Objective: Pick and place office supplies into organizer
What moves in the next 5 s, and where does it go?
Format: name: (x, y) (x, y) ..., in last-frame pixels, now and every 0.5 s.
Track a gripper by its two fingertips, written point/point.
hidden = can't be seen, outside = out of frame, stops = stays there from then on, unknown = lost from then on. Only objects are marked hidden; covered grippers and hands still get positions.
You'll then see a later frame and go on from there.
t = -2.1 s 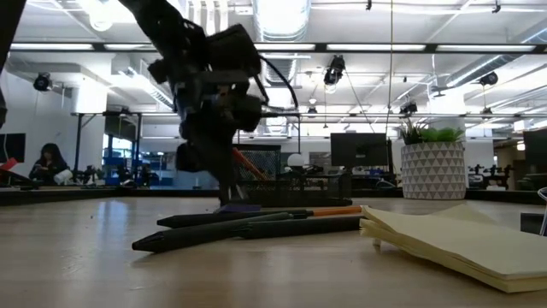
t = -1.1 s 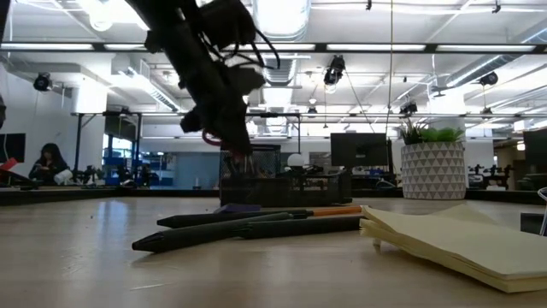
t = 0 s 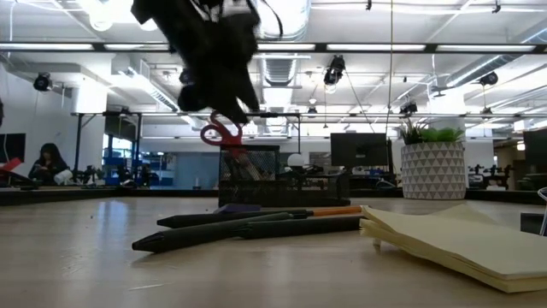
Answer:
purple eraser: (238, 209) (238, 209) (238, 209) (238, 209) (238, 209) (238, 209) (244, 192) (253, 157) (249, 151) (244, 176) (244, 188)
robot's left gripper: (248, 124)/(257, 114) (201, 181)/(209, 167) (217, 208)/(228, 198) (234, 208)/(247, 195) (229, 218)/(242, 206) (228, 222)/(240, 211) (228, 223)/(234, 218) (257, 147)/(260, 145) (244, 147)/(245, 148) (247, 166)/(248, 167) (243, 175)/(248, 176)

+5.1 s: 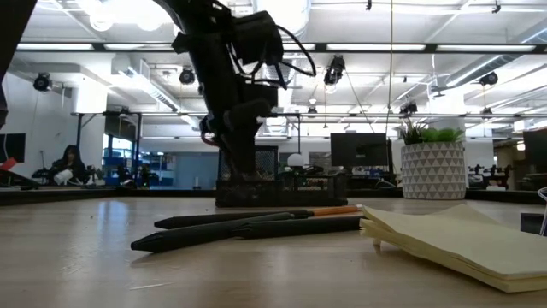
robot's left gripper: (245, 172)/(251, 173) (273, 128)/(282, 121) (255, 175)/(265, 168) (230, 197)/(240, 192) (223, 235)/(234, 236) (261, 173)/(274, 166) (249, 185)/(260, 183) (227, 195)/(234, 194) (231, 131)/(231, 131) (223, 176)/(223, 176) (241, 198)/(241, 198)
robot's right gripper: outside outside outside outside outside outside outside outside outside (487, 110)/(513, 110) (482, 130)/(508, 131)

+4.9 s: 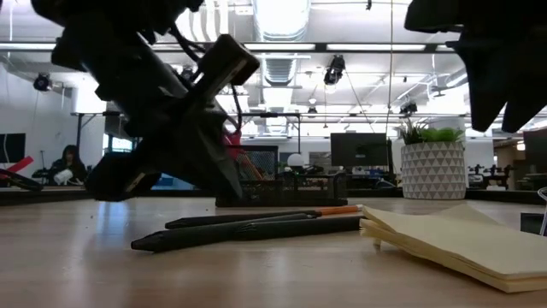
orange pencil: (295, 212) (295, 212) (277, 212) (269, 212) (270, 212) (273, 212) (280, 213) stops
robot's left gripper: (239, 199)/(239, 199) (240, 214)/(240, 214) (254, 194)/(254, 194) (235, 212)/(235, 212) (235, 212)/(235, 212) (237, 213)/(237, 213) (238, 222)/(238, 222) (248, 209)/(248, 209) (254, 209)/(254, 209) (262, 219)/(262, 219) (265, 220)/(265, 220)
robot's right gripper: (483, 130)/(510, 132) (480, 131)/(505, 132) (482, 135)/(506, 135) (484, 139)/(508, 139) (483, 139)/(508, 139) (485, 142)/(509, 141) (454, 133)/(472, 132) (398, 147)/(405, 146) (388, 148)/(397, 146) (387, 148)/(397, 146) (388, 132)/(397, 130)

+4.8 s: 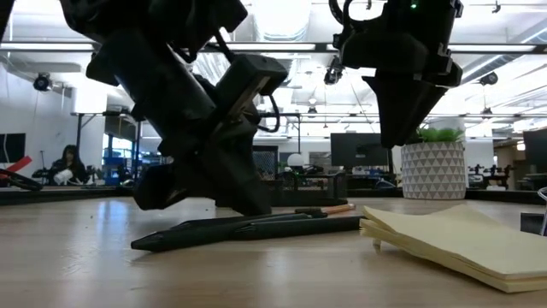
orange pencil: (284, 213) (284, 213) (284, 213) (294, 211) (304, 209) (308, 208) (308, 208) (308, 208) (303, 208) (324, 164) (346, 105)
robot's left gripper: (268, 217)/(268, 217) (275, 210)/(275, 210) (280, 215)/(280, 215) (275, 211)/(275, 211) (261, 219)/(261, 219) (265, 215)/(265, 215) (272, 209)/(272, 209) (274, 208)/(274, 208) (274, 198)/(274, 198) (236, 170)/(236, 170) (189, 78)/(189, 78)
robot's right gripper: (388, 148)/(398, 146) (386, 111)/(395, 110) (386, 111)/(395, 111) (361, 105)/(370, 107) (366, 133)/(370, 137) (351, 180)/(352, 179) (346, 194)/(350, 191) (349, 227)/(352, 219) (353, 228)/(354, 226) (353, 183)/(353, 183) (352, 76)/(351, 75)

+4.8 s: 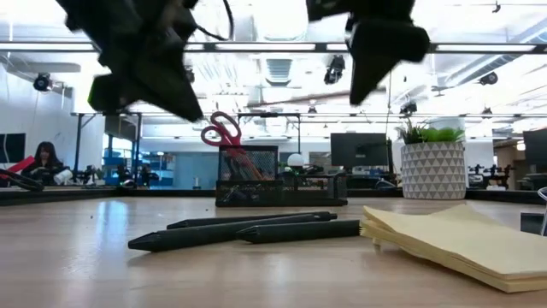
orange pencil: (355, 102) (332, 110) (310, 118) (289, 126) (275, 137) (268, 147) (264, 157) stops
robot's left gripper: (201, 120)/(201, 120) (184, 20)/(184, 20) outside outside outside outside outside (143, 17)/(143, 17) (170, 174)/(170, 154) (208, 214)/(212, 214) (222, 233)/(229, 236)
robot's right gripper: (354, 105)/(353, 104) (334, 73)/(332, 71) (329, 91)/(327, 90) (320, 110)/(318, 109) (305, 116)/(303, 115) (292, 122)/(290, 120) (280, 119)/(270, 112) (307, 94)/(305, 82) (367, 59)/(375, 64) (424, 46)/(433, 52) (425, 49)/(434, 55)

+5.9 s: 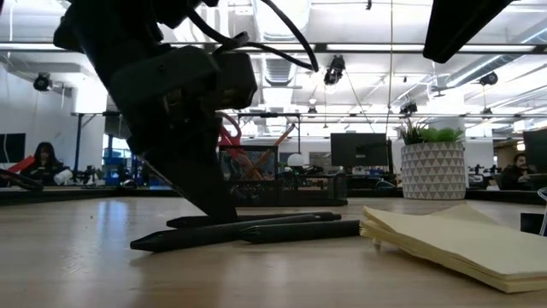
black binder clip: (240, 195) (240, 195) (240, 195) (240, 195) (240, 195) (238, 195) (227, 195) stops
purple eraser: (244, 192) (244, 192) (244, 192) (244, 192) (243, 192) (242, 192) (230, 192) stops
orange pencil: (264, 157) (264, 157) (264, 157) (264, 157) (263, 157) (262, 157) (244, 162) stops
black pen: (253, 221) (249, 154) (251, 108) (260, 117) (261, 148) (254, 159) (237, 169) stops
black mesh organizer: (279, 180) (279, 180) (279, 180) (279, 180) (279, 180) (278, 180) (265, 180) stops
red-handled scissors: (235, 148) (235, 148) (235, 148) (235, 148) (234, 148) (232, 148) (217, 146) stops
robot's left gripper: (211, 260)/(212, 262) (222, 217)/(222, 217) (249, 86)/(249, 85) (253, 117)/(253, 117) (256, 154)/(256, 154) (240, 174)/(244, 176) (243, 115)/(246, 112) (199, 131)/(198, 124) (203, 171)/(211, 157) (195, 238)/(209, 239) (192, 275)/(193, 276)
robot's right gripper: (428, 60)/(437, 64) (428, 60)/(437, 64) (424, 60)/(436, 64) (406, 55)/(422, 60) (408, 58)/(423, 63) (405, 61)/(420, 65) (401, 65)/(419, 69) (409, 72)/(425, 75) (426, 70)/(443, 74) (457, 62)/(475, 69) (459, 70)/(476, 75)

